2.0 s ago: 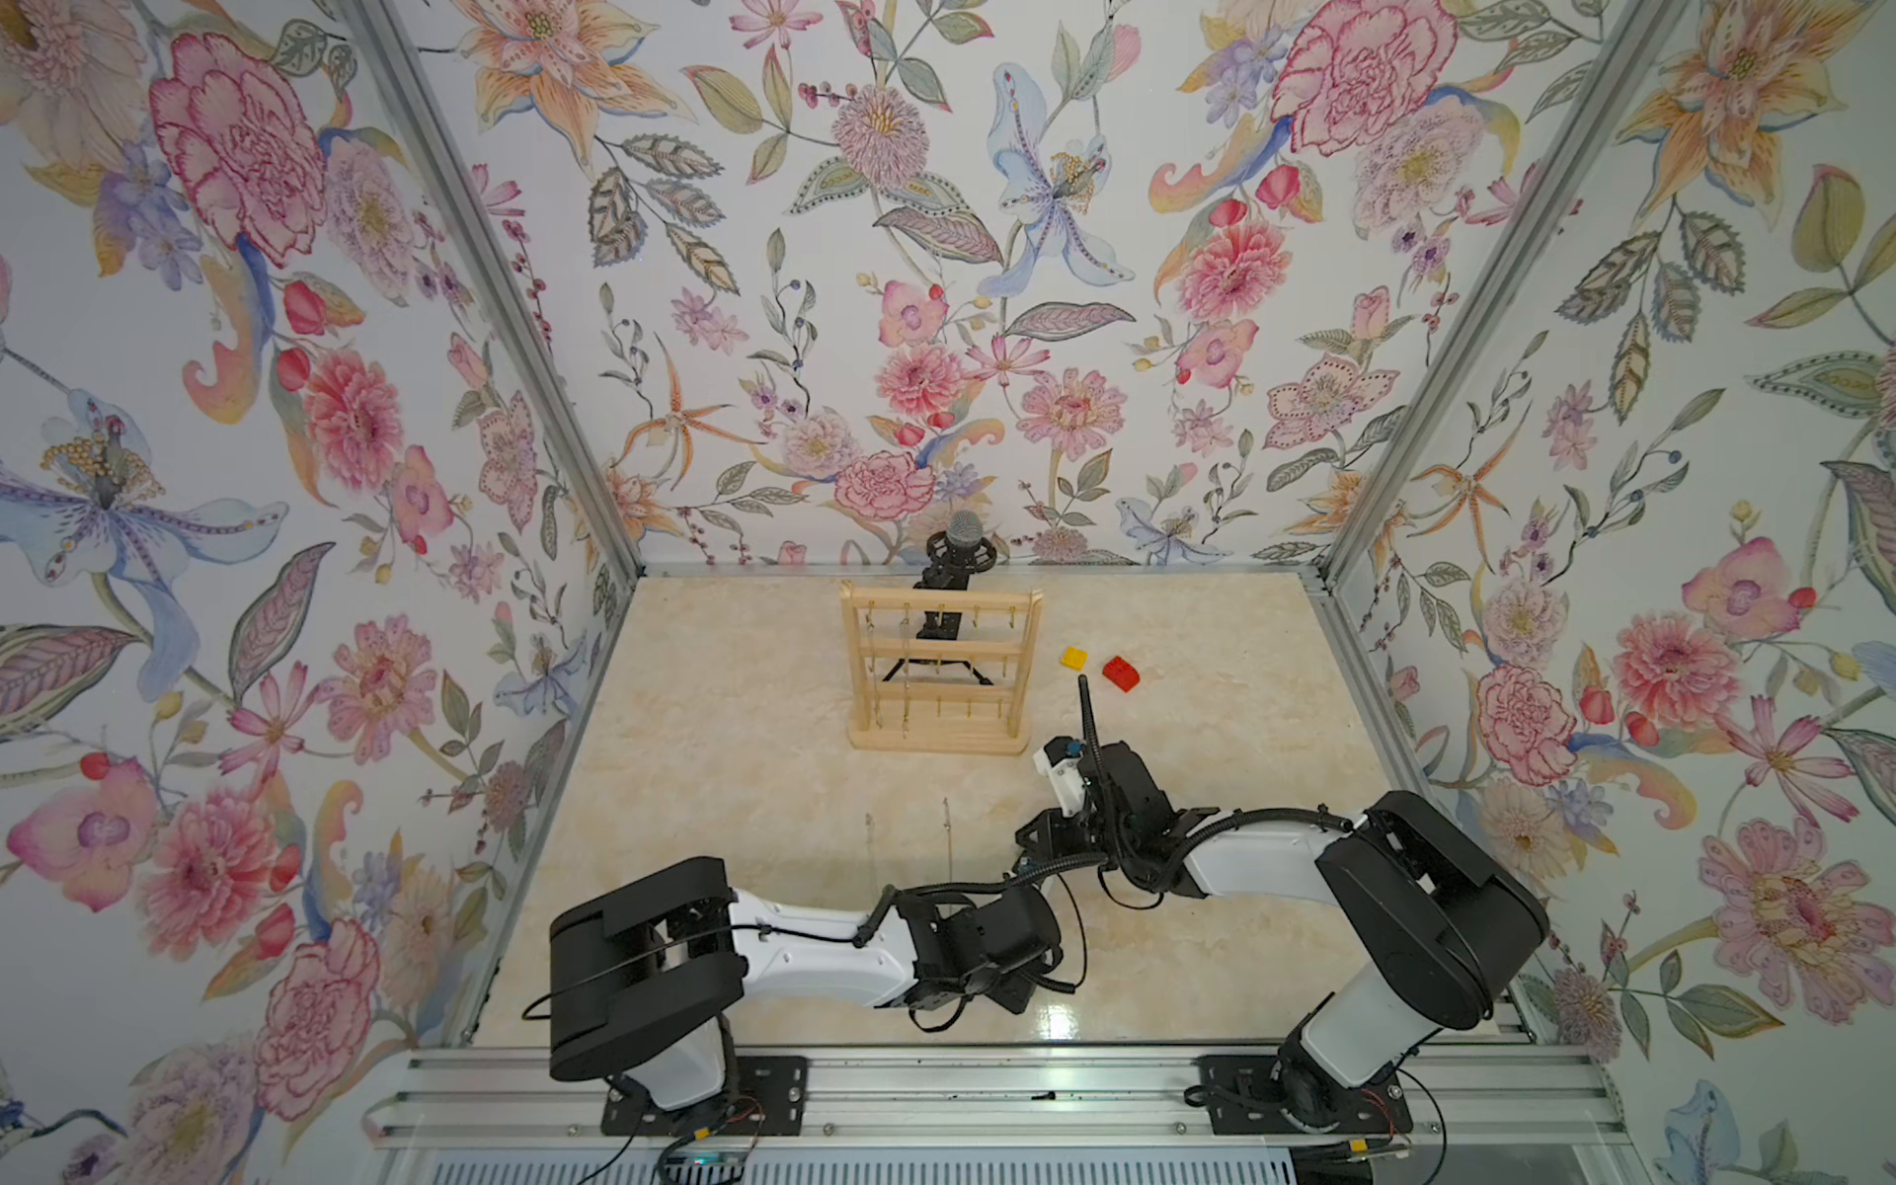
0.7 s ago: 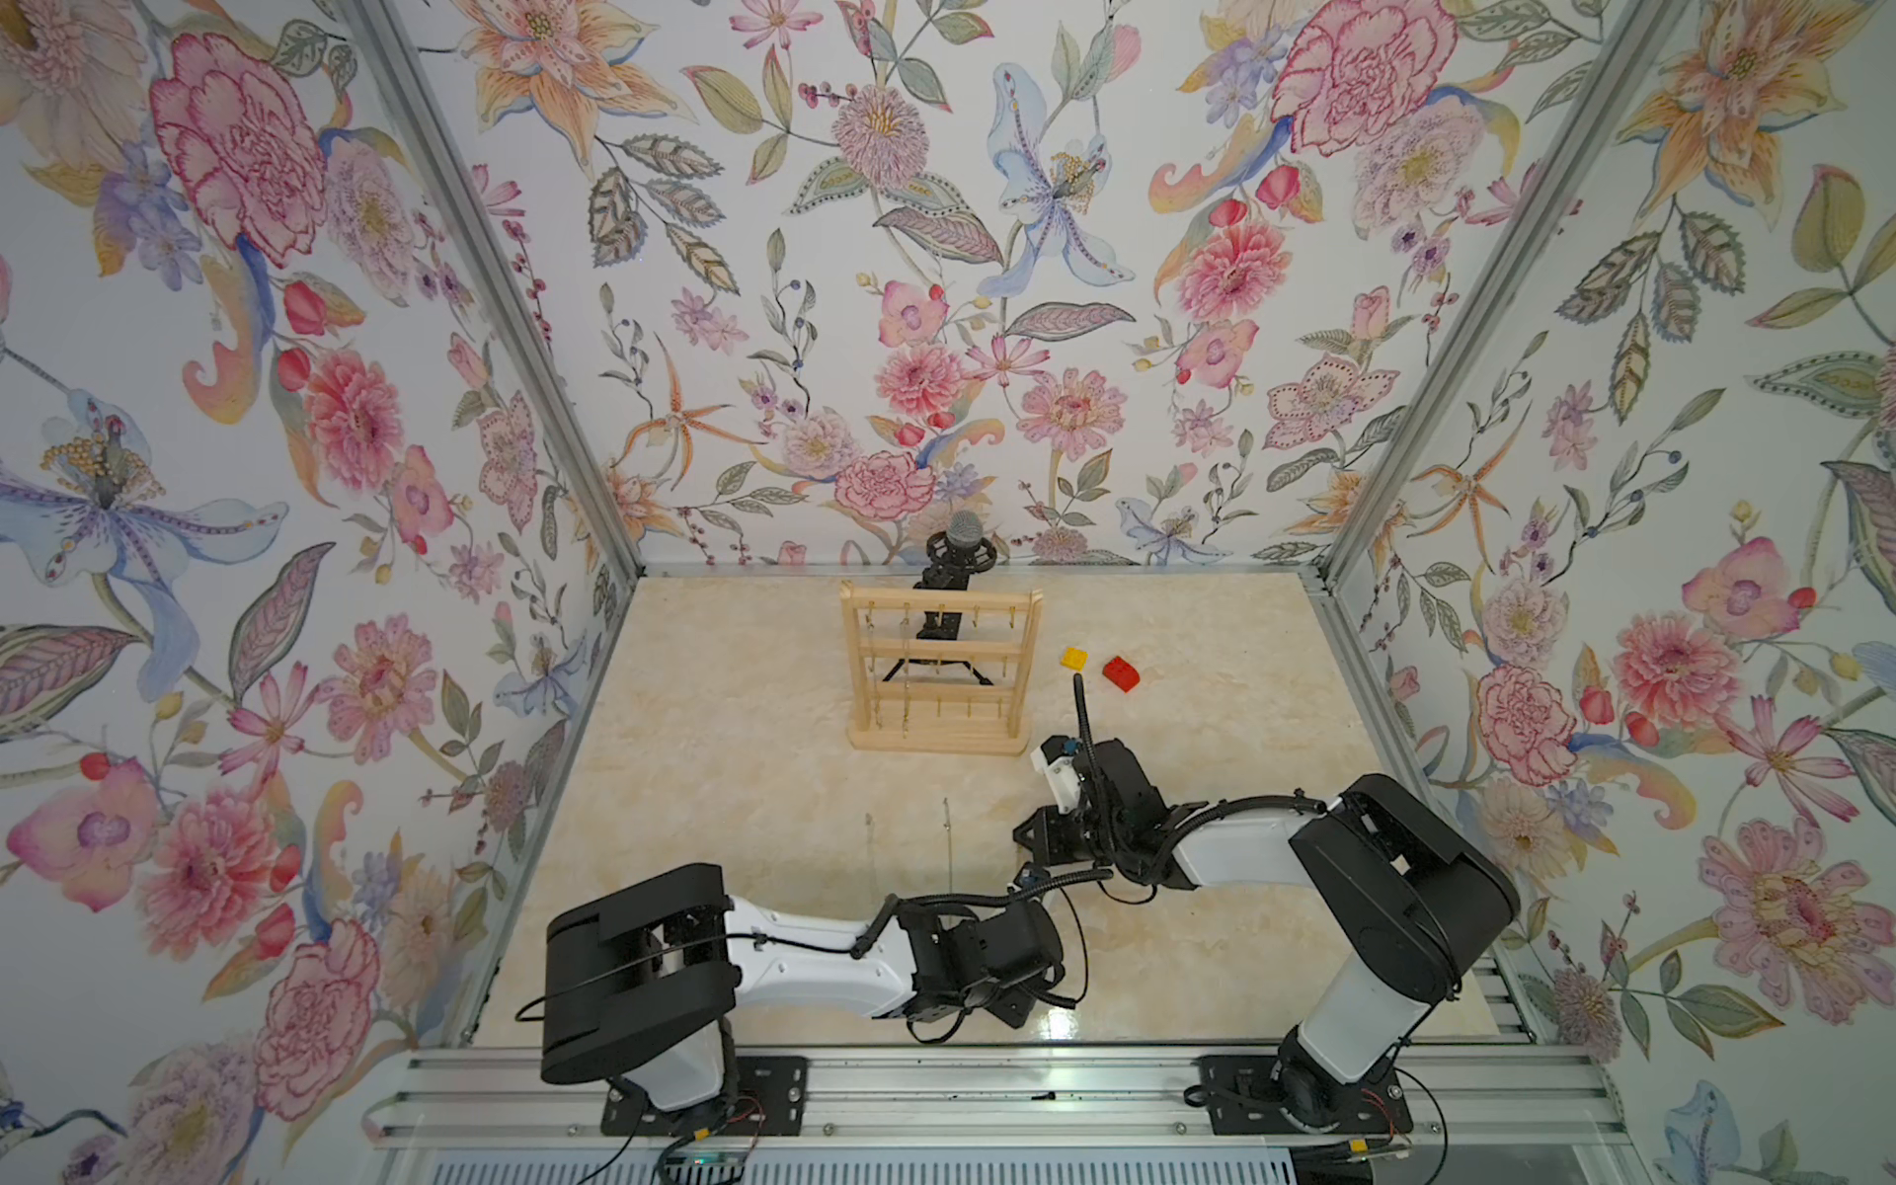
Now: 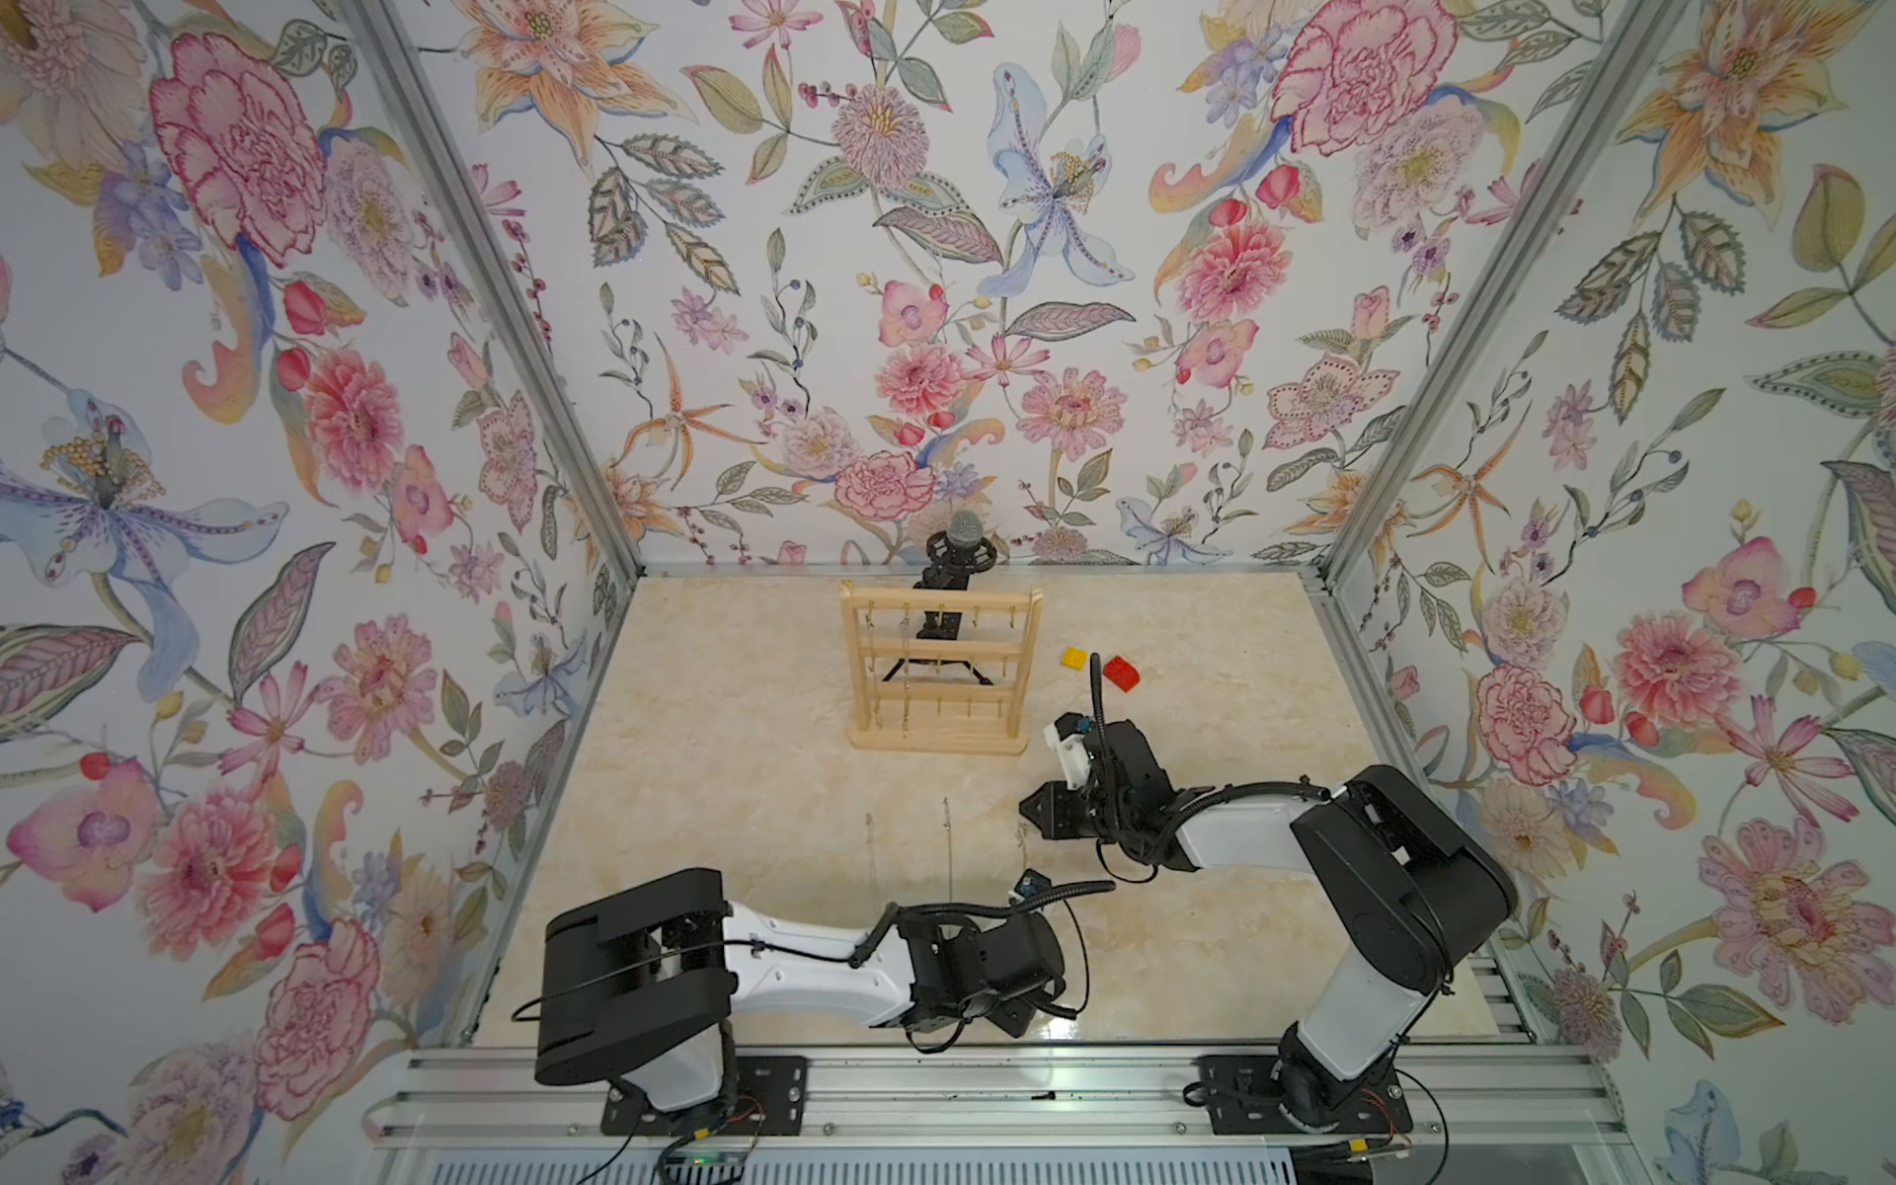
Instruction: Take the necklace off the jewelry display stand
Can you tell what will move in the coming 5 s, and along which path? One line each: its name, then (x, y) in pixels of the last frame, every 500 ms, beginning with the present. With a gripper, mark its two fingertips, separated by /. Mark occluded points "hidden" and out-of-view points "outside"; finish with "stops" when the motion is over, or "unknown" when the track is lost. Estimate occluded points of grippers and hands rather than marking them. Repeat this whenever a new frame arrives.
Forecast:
robot's left gripper: (1021, 977)/(1024, 980) (1013, 977)/(1024, 984) (1027, 967)/(1043, 978) (1032, 936)/(1055, 952) (1003, 834)/(1041, 853) (956, 769)/(998, 787) (911, 734)/(951, 745) (876, 737)/(910, 741) (823, 753)/(865, 755) (815, 770)/(860, 774) (820, 769)/(866, 775)
robot's right gripper: (1020, 808)/(1027, 808) (1024, 798)/(1033, 798) (1042, 779)/(1053, 779) (1092, 768)/(1110, 769) (1133, 773)/(1164, 776) (1127, 771)/(1155, 770) (1068, 757)/(1089, 748) (998, 725)/(1014, 718) (952, 665)/(974, 662) (905, 654)/(927, 651) (885, 646)/(911, 643)

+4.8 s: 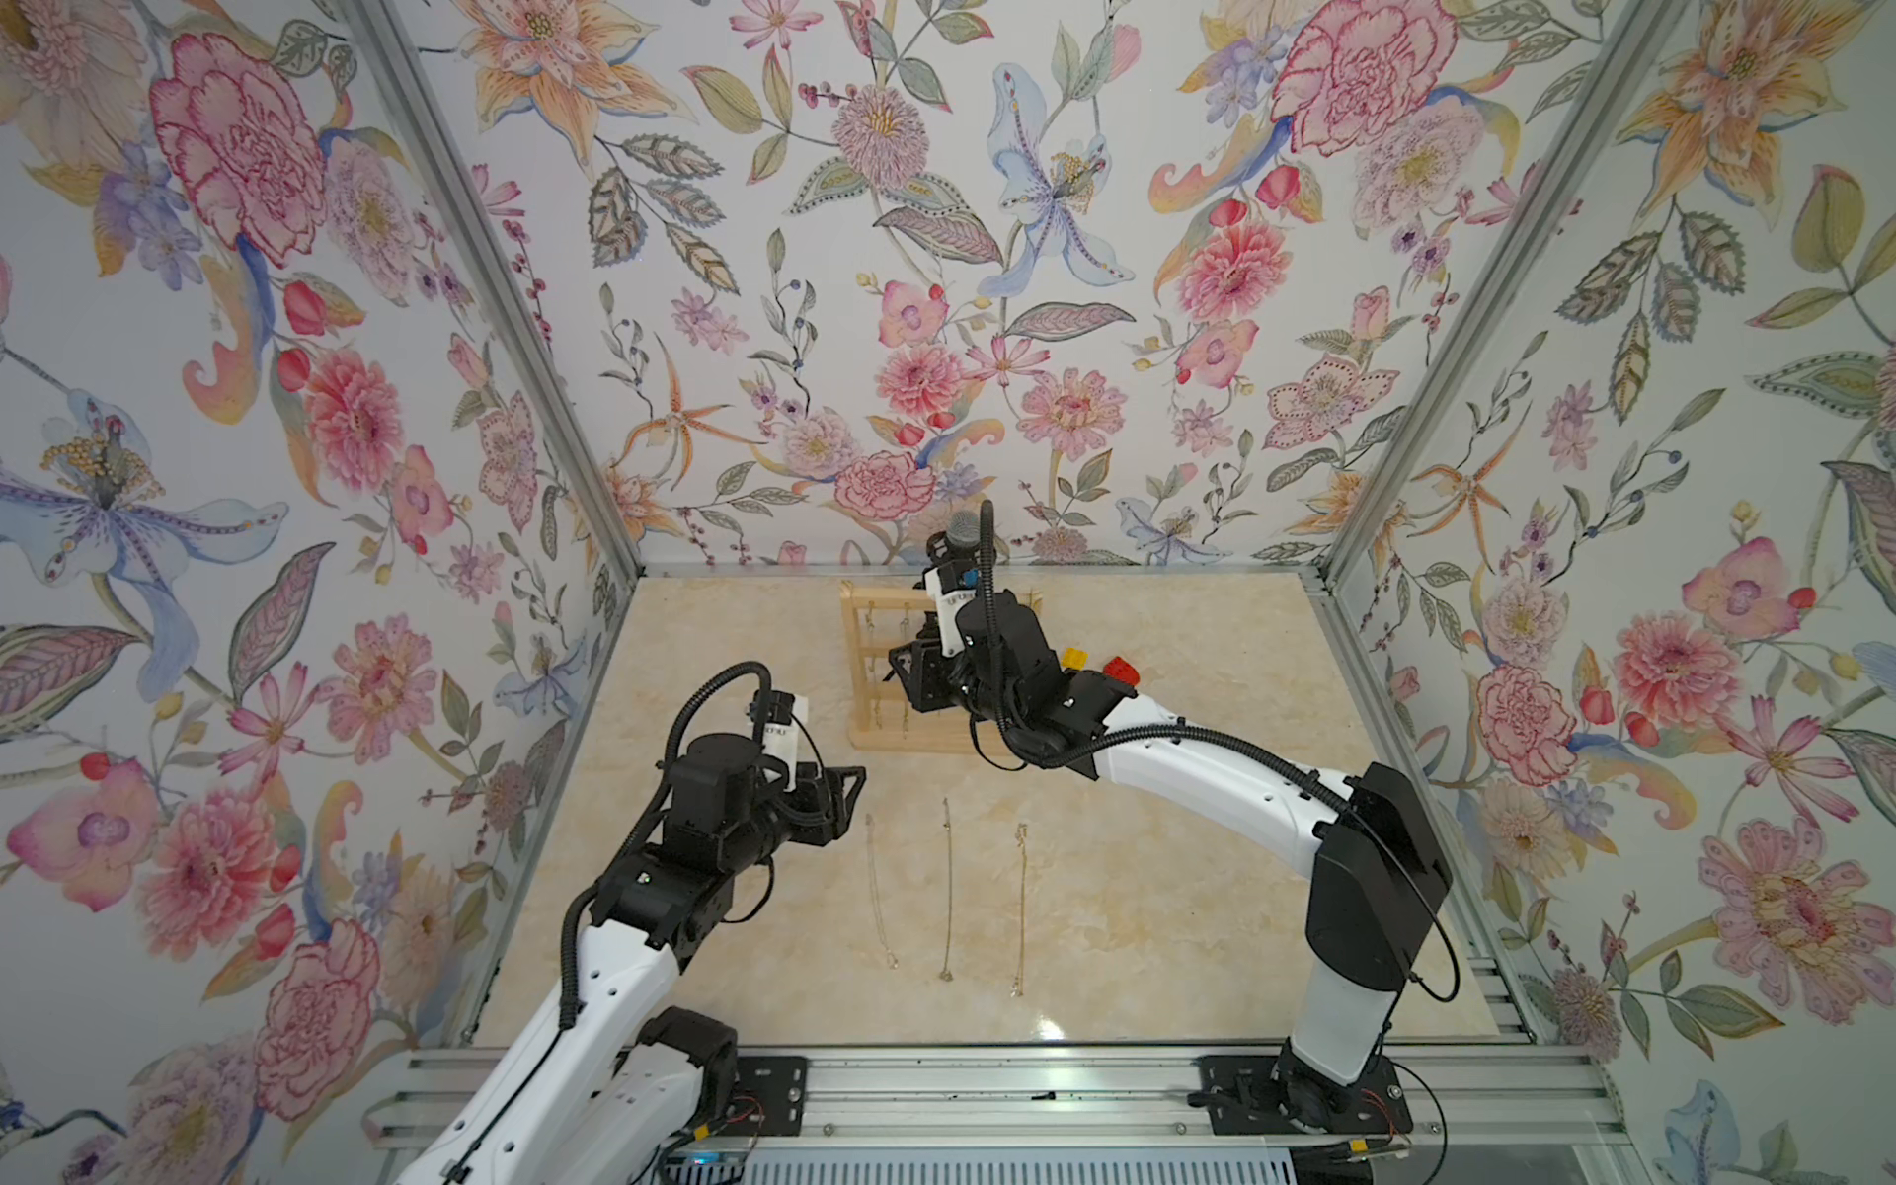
chain necklace with ring pendant: (904, 678) (904, 678) (904, 678) (904, 678) (904, 678) (904, 678) (904, 678) (904, 678) (906, 675) (915, 677) (938, 695)
robot's right gripper: (890, 654)/(914, 651) (889, 636)/(914, 634) (891, 638)/(907, 636) (891, 630)/(899, 629) (894, 630)/(896, 630) (896, 633)/(898, 632) (895, 627)/(897, 627) (895, 623)/(896, 623) (896, 611)/(897, 611) (907, 610)/(909, 610) (932, 623)/(933, 622)

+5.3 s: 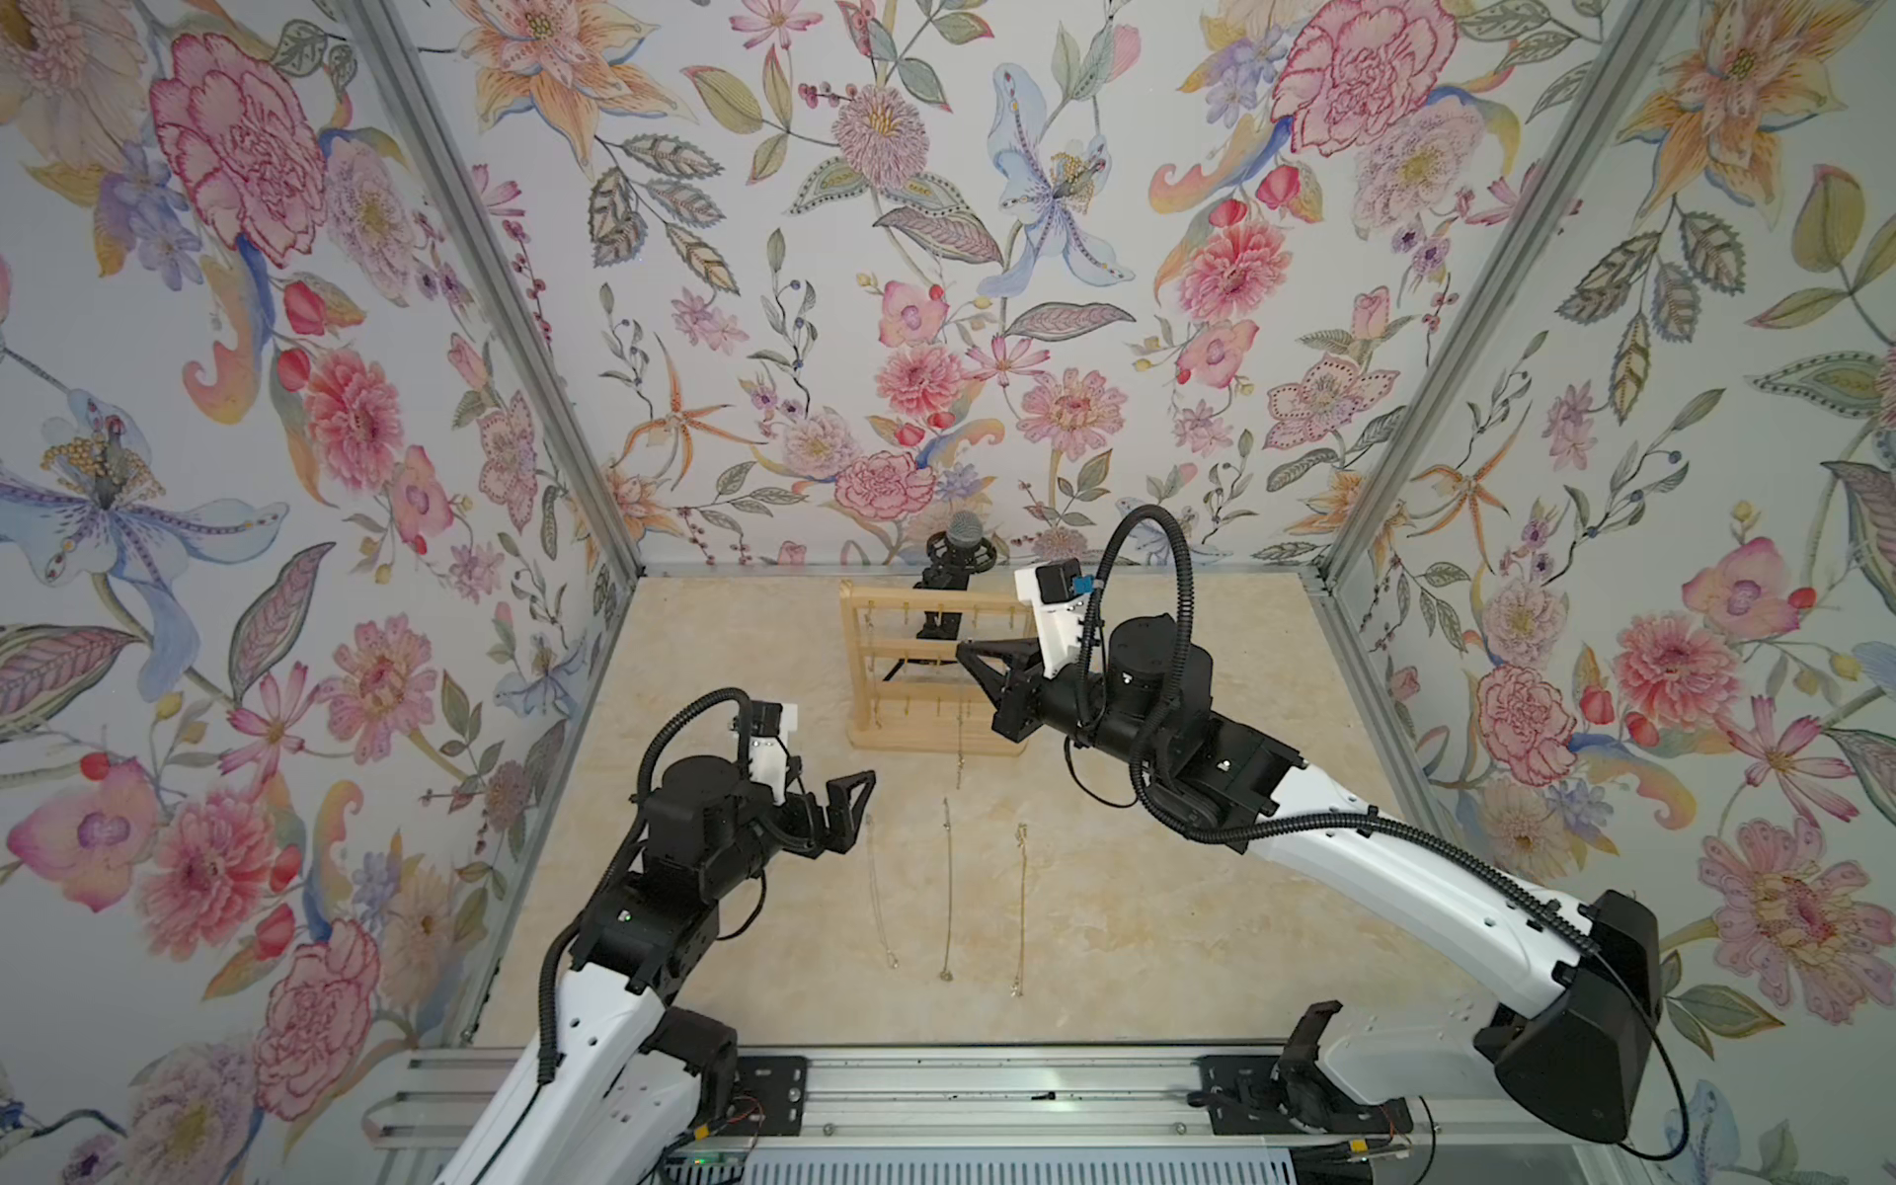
chain necklace with ring pendant: (960, 720) (1009, 753) (1048, 782) (1066, 800) (1071, 810) (1079, 817) (1089, 821) stops
robot's left gripper: (801, 762)/(872, 777) (797, 762)/(868, 776) (806, 756)/(875, 776) (868, 753)/(923, 782) (992, 759)/(1038, 814) (1063, 767)/(1094, 821) (1099, 803)/(1117, 843) (1110, 834)/(1121, 857) (1114, 841)/(1121, 857) (1104, 829)/(1119, 861) (1106, 816)/(1122, 849)
robot's right gripper: (958, 650)/(960, 649) (1022, 688)/(1023, 688) (1069, 725)/(1069, 724) (1080, 742)/(1080, 742) (1084, 754)/(1084, 753) (1089, 765)/(1090, 764) (1102, 759)/(1103, 758) stops

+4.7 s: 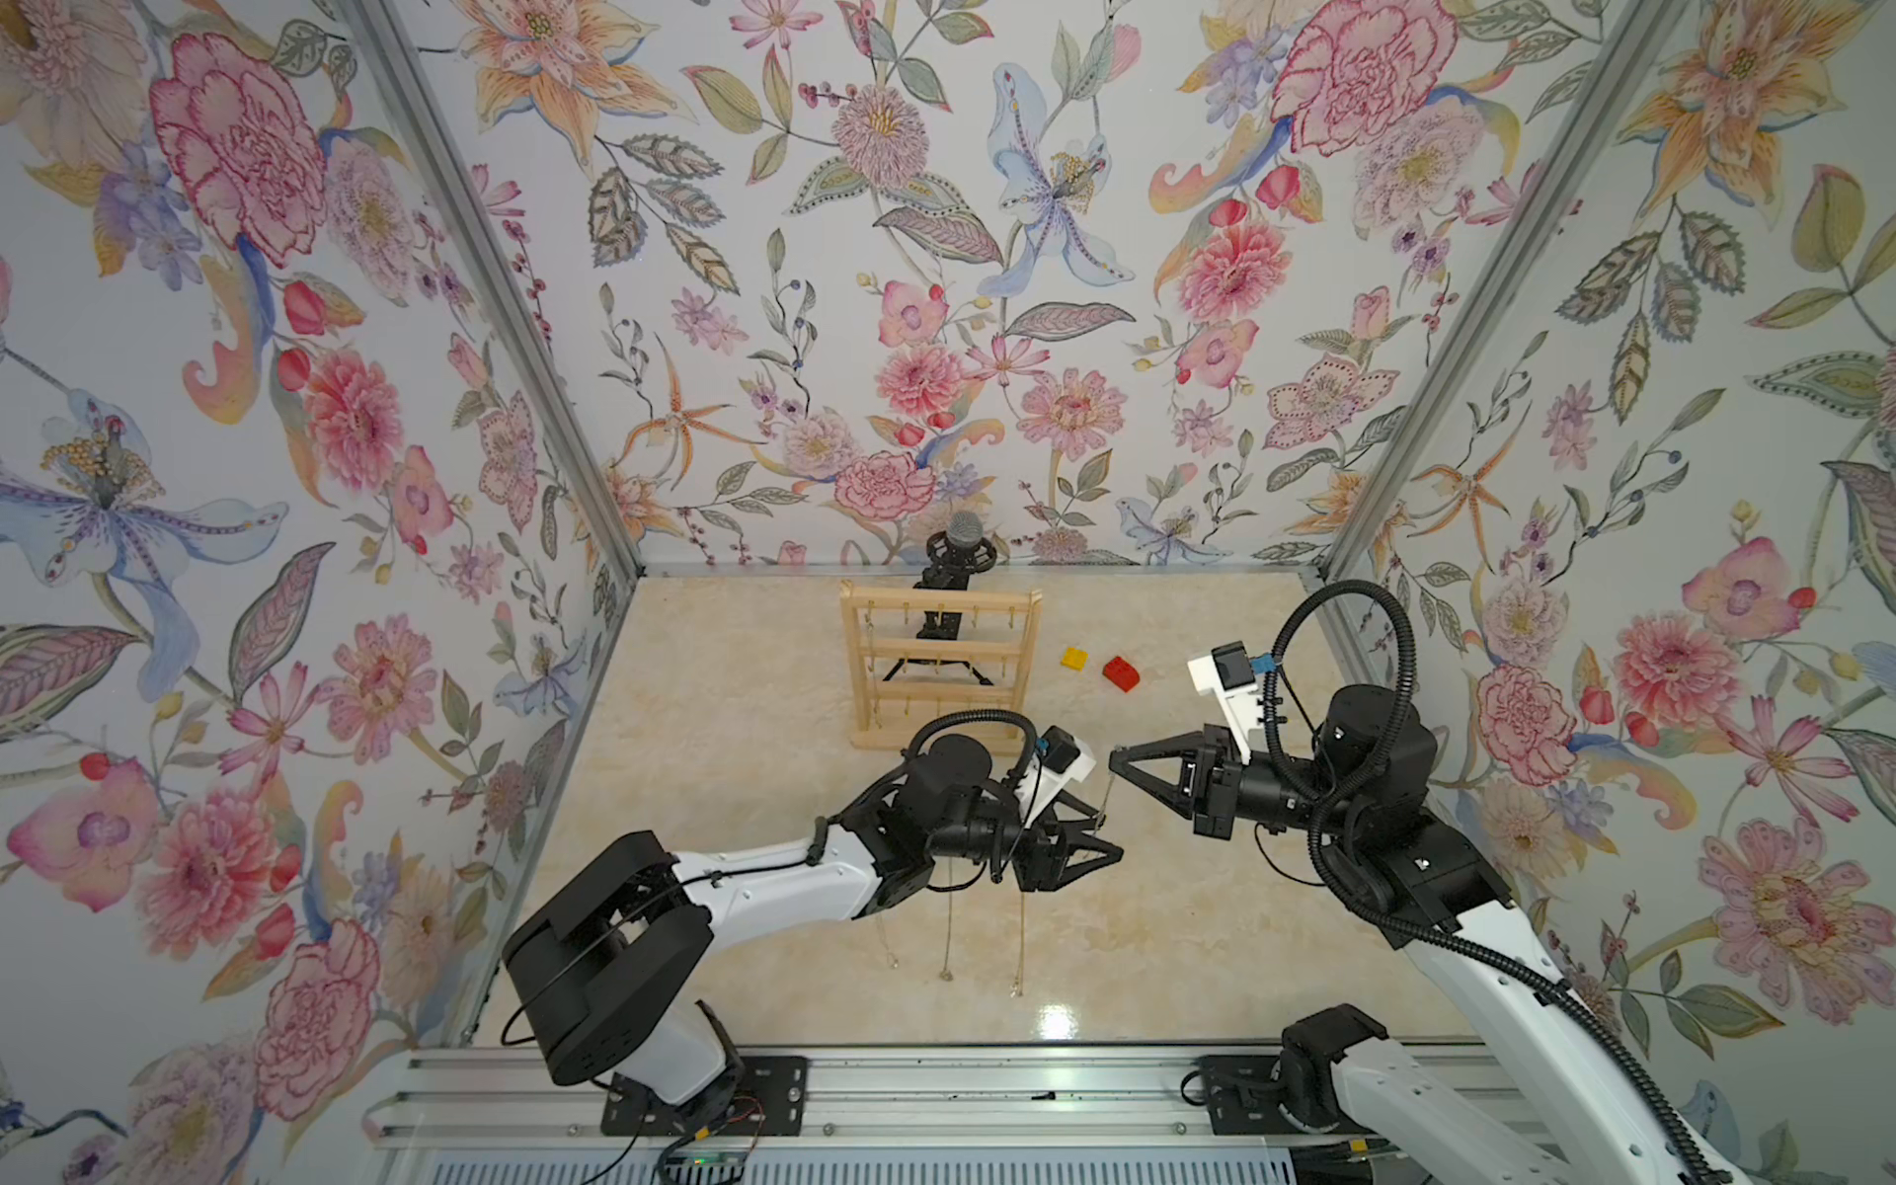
chain necklace with ring pendant: (1099, 821) (1099, 821) (1099, 824) (1102, 826) (1116, 835) (1128, 858) (1134, 880) (1130, 893) (1126, 907) stops
robot's left gripper: (1105, 822)/(1121, 856) (1107, 818)/(1120, 844) (1113, 829)/(1114, 830) (1116, 832)/(1117, 834) (1135, 860)/(1136, 862) (1144, 893)/(1145, 894) (1145, 919)/(1146, 921) (1129, 940)/(1130, 941) (1131, 964)/(1132, 965) stops
robot's right gripper: (1112, 760)/(1112, 760) (1111, 761)/(1112, 760) (1111, 762)/(1111, 761) (1113, 760)/(1113, 760) (1128, 762)/(1129, 761) (1144, 776)/(1145, 776) (1152, 800)/(1152, 800) (1147, 823)/(1148, 823) (1142, 841)/(1143, 842) stops

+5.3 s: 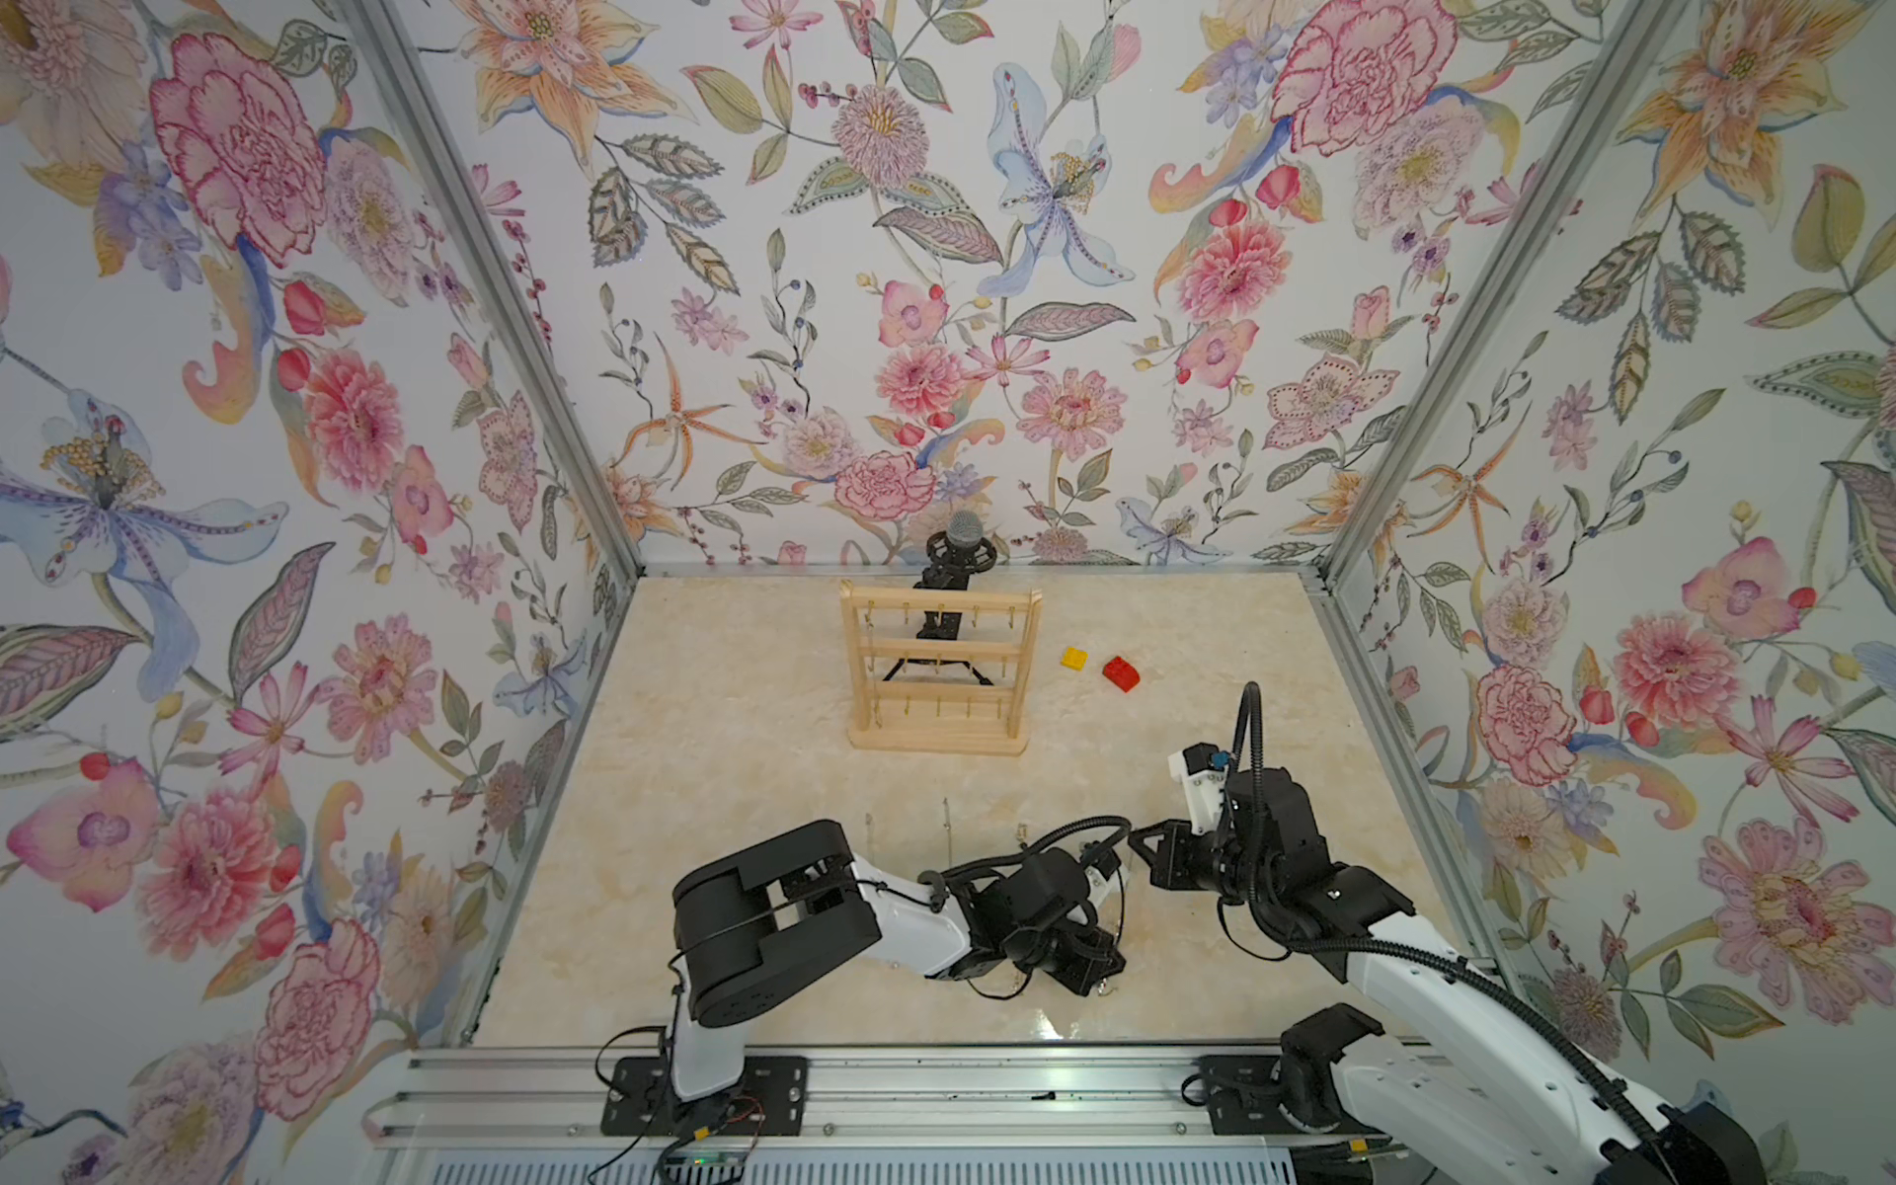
robot's left gripper: (1118, 964)/(1123, 967) (1118, 960)/(1129, 968) (1103, 945)/(1122, 956) (1082, 937)/(1110, 954) (1070, 901)/(1107, 925) (1022, 878)/(1068, 908) (1007, 877)/(1053, 905) stops
robot's right gripper: (1129, 838)/(1130, 839) (1127, 830)/(1129, 830) (1127, 832)/(1128, 832) (1125, 837)/(1126, 837) (1116, 817)/(1118, 817) (1108, 803)/(1109, 803) (1099, 802)/(1100, 802) (1095, 800)/(1096, 801) (1091, 798)/(1098, 799) (1087, 793)/(1104, 795) (1089, 774)/(1113, 777)

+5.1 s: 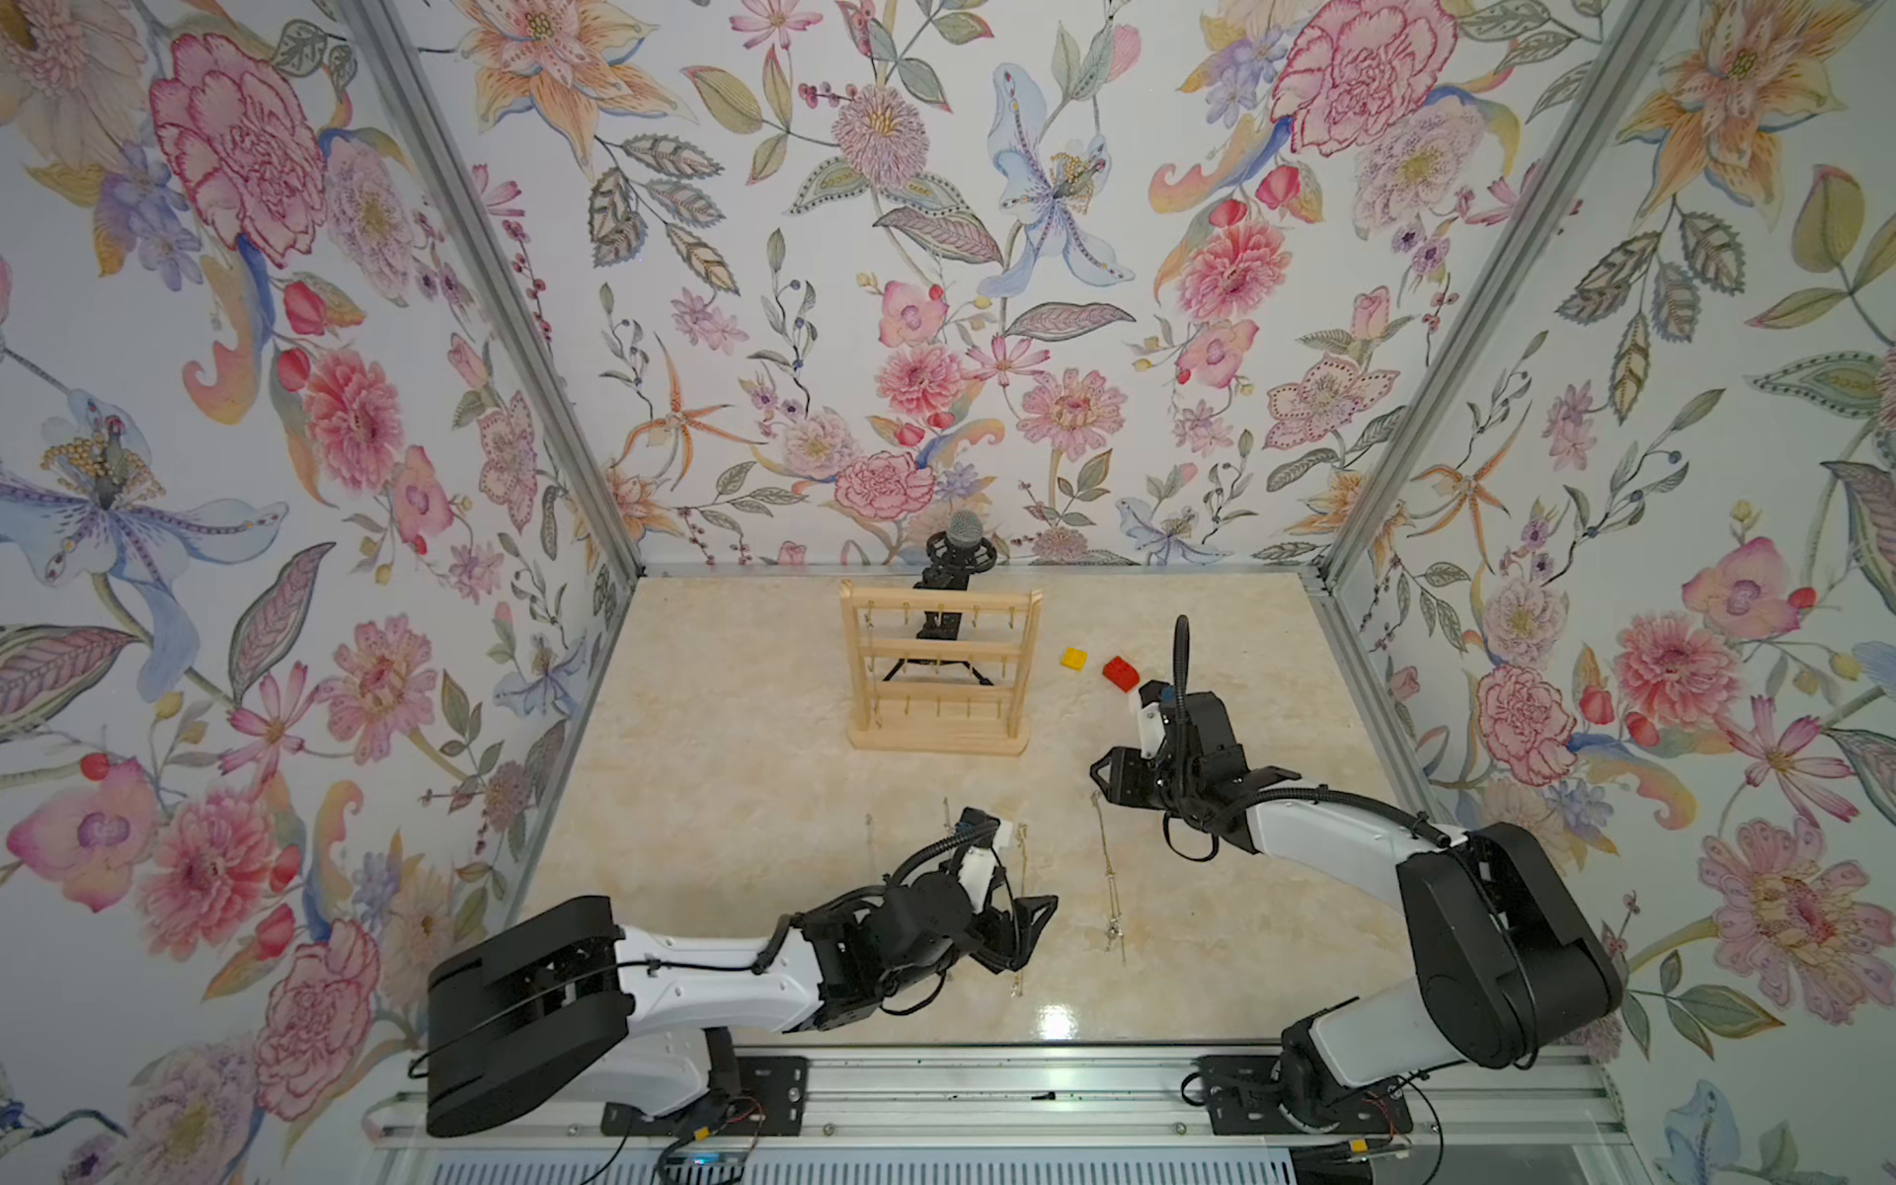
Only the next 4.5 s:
robot's left gripper: (1007, 874)/(1056, 903) (998, 872)/(1049, 901) (997, 858)/(1051, 884) (987, 781)/(1052, 809) (838, 690)/(925, 708) (738, 686)/(829, 686) (728, 737)/(817, 740) stops
robot's right gripper: (1092, 770)/(1116, 773) (1115, 757)/(1143, 759) (1127, 774)/(1157, 773) (1120, 779)/(1141, 772) (1020, 777)/(1036, 759) (930, 720)/(952, 708) (869, 665)/(893, 657) (856, 643)/(877, 637) stops

